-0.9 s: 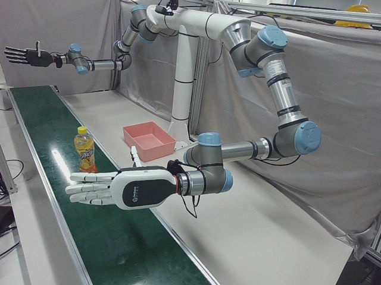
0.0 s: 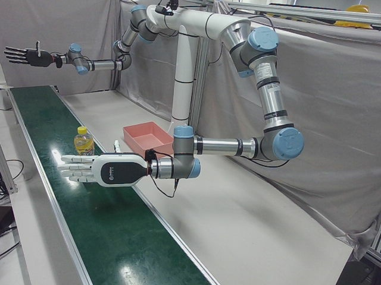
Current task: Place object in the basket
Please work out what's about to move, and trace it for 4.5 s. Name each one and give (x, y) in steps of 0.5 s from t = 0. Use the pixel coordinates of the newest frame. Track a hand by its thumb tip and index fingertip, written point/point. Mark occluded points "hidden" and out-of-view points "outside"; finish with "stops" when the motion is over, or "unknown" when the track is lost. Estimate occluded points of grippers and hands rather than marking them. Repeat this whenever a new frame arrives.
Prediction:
orange drink bottle with yellow cap: (85, 153) (85, 153) (85, 153) (84, 152) (83, 150) (88, 149) (98, 130) (112, 124) (126, 120) (141, 116)
right robot hand: (117, 141)/(62, 158) (107, 138)/(53, 154) (103, 138)/(48, 154) (98, 136)/(54, 148) (94, 132)/(62, 140) (94, 133)/(73, 137) (105, 116)/(85, 118) (119, 111)/(101, 114) (134, 108)/(117, 112) (149, 104)/(133, 109)

